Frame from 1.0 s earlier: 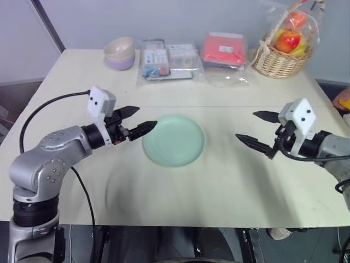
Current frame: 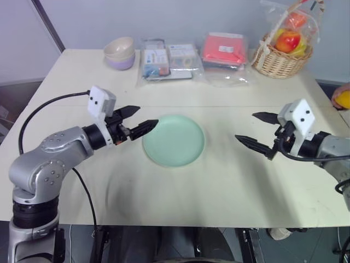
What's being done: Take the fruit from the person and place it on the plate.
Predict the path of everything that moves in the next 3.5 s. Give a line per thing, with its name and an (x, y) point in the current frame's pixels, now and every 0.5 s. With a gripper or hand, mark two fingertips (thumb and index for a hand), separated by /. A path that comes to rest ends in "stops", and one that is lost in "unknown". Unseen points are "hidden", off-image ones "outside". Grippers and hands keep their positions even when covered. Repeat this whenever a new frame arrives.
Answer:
yellow mango: (346, 99) (263, 61) (220, 53) (220, 55) (219, 57) (213, 70) (184, 111) (179, 132)
left gripper: (159, 120)/(141, 107) (159, 120)/(141, 107) (159, 119)/(141, 107) (160, 118)/(141, 106) (161, 117)/(142, 105) (159, 117)/(139, 105) (153, 125)/(134, 113) (151, 127)/(131, 115)
right gripper: (235, 135)/(252, 114) (234, 135)/(251, 114) (229, 123)/(246, 104) (216, 97)/(233, 83) (204, 70)/(220, 61) (196, 78)/(212, 69) (173, 121)/(187, 110) (168, 137)/(182, 122)
person's hand: (339, 107)/(333, 100) (256, 53)/(250, 50) (210, 42)/(205, 40) (209, 46)/(203, 43) (208, 51)/(202, 46) (257, 71)/(249, 65) (313, 105)/(305, 96) (327, 114)/(315, 102)

